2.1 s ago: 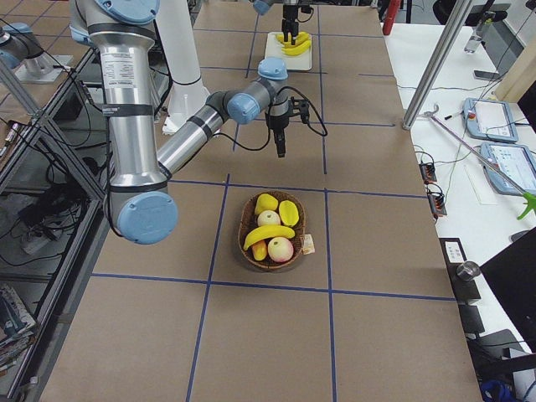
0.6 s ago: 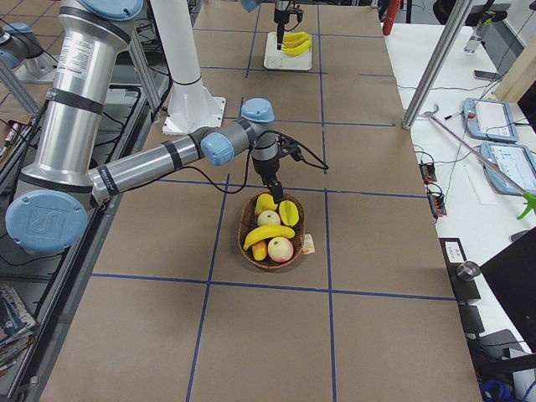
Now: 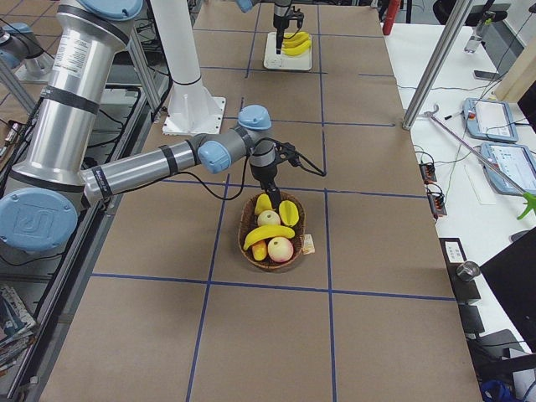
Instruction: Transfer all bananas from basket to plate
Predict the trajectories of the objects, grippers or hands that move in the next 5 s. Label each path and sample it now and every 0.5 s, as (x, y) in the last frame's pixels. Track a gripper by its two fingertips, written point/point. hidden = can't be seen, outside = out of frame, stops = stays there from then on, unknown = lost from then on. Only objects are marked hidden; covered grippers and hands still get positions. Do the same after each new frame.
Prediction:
yellow banana: (268, 234) (268, 234) (268, 234) (268, 234) (268, 233) (268, 233) (269, 231) (270, 229) (276, 225) (283, 213) (289, 195)
robot's right gripper: (265, 190)/(276, 208) (266, 205)/(275, 224) (257, 222)/(267, 239) (253, 229)/(263, 243) (254, 229)/(263, 242) (256, 232)/(262, 239) (257, 231)/(262, 238) (258, 227)/(263, 235) (263, 224)/(268, 232) (269, 213)/(274, 221) (280, 195)/(284, 203)

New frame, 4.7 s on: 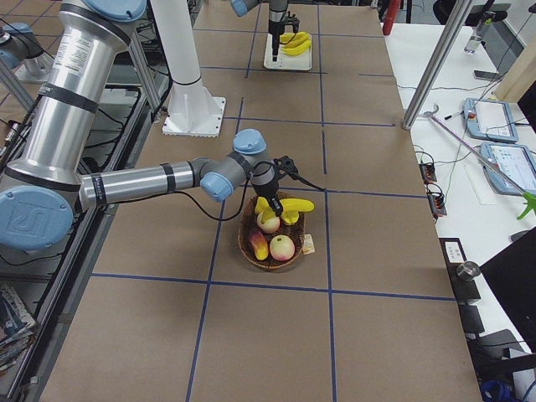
yellow banana: (286, 207) (292, 183) (297, 160) (301, 139) (299, 128) (298, 116) (295, 108) (292, 102) (289, 95) (288, 91) (287, 88)
robot's left gripper: (275, 53)/(274, 62) (275, 53)/(274, 62) (275, 53)/(274, 62) (275, 53)/(274, 63) (275, 53)/(274, 63) (275, 54)/(275, 63) (276, 56)/(277, 65) (277, 58)/(279, 66) (278, 61)/(280, 67) (279, 64)/(281, 69) (281, 69)/(285, 71)
robot's right gripper: (274, 206)/(279, 214) (282, 183)/(286, 191) (287, 158)/(290, 167) (289, 136)/(292, 145) (288, 124)/(290, 133) (287, 114)/(288, 122) (283, 106)/(284, 114) (279, 99)/(280, 108) (275, 92)/(277, 101) (275, 88)/(276, 96) (274, 86)/(275, 94)

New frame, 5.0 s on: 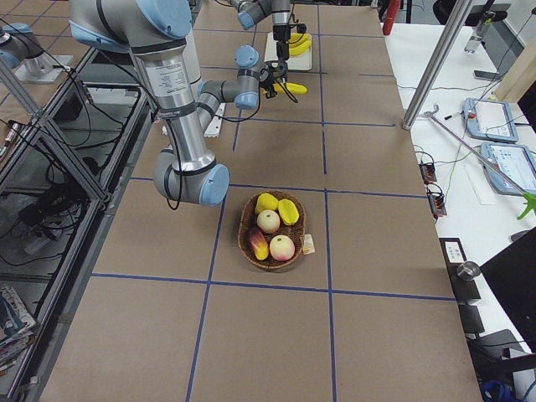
yellow banana: (287, 88) (285, 85) (284, 83) (284, 81) (283, 79) stops
robot's left gripper: (281, 69)/(285, 71) (281, 69)/(286, 71) (281, 69)/(286, 71) (283, 74)/(289, 73) (284, 76)/(290, 75) (284, 80)/(290, 80) stops
robot's right gripper: (274, 86)/(275, 94) (273, 82)/(274, 90) (271, 80)/(272, 88) (271, 78)/(272, 86) (270, 76)/(271, 85) (269, 74)/(270, 82) (270, 73)/(271, 82) (270, 73)/(270, 82) (268, 74)/(269, 82) (268, 71)/(269, 82) (268, 66)/(269, 86)

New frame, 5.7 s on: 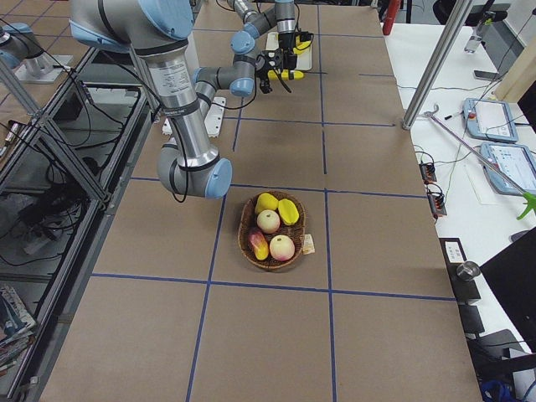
yellow banana: (286, 75) (289, 70) (292, 64) (295, 56) (295, 53) (296, 50) (296, 50) (295, 53) stops
robot's left gripper: (288, 81)/(291, 81) (294, 78)/(298, 79) (296, 68)/(301, 70) (296, 61)/(301, 63) (297, 49)/(301, 52) (299, 44)/(302, 48) (302, 50)/(306, 53) (302, 53)/(307, 55) (303, 54)/(308, 56) (302, 48)/(314, 52) (302, 39)/(313, 43)
robot's right gripper: (269, 71)/(270, 91) (267, 74)/(267, 92) (275, 86)/(273, 103) (282, 100)/(282, 117) (285, 121)/(289, 138) (287, 143)/(294, 160) (287, 167)/(298, 186) (286, 173)/(297, 193) stops

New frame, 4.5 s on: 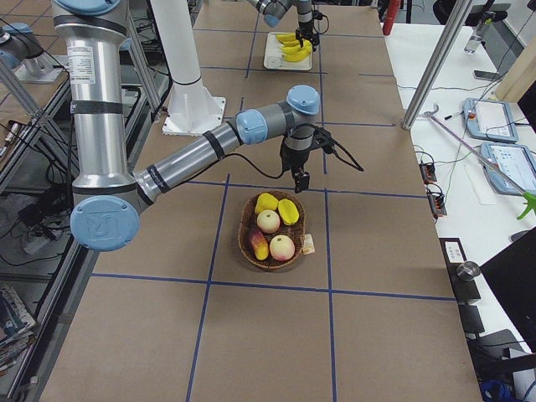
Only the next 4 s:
robot's left gripper: (302, 48)/(313, 52) (302, 40)/(313, 44) (297, 25)/(303, 32) (296, 4)/(295, 14) outside outside stops
robot's right gripper: (286, 172)/(298, 192) (286, 172)/(298, 192) (287, 177)/(298, 197) (291, 199)/(304, 222) (290, 235)/(303, 262) (281, 253)/(289, 284) stops

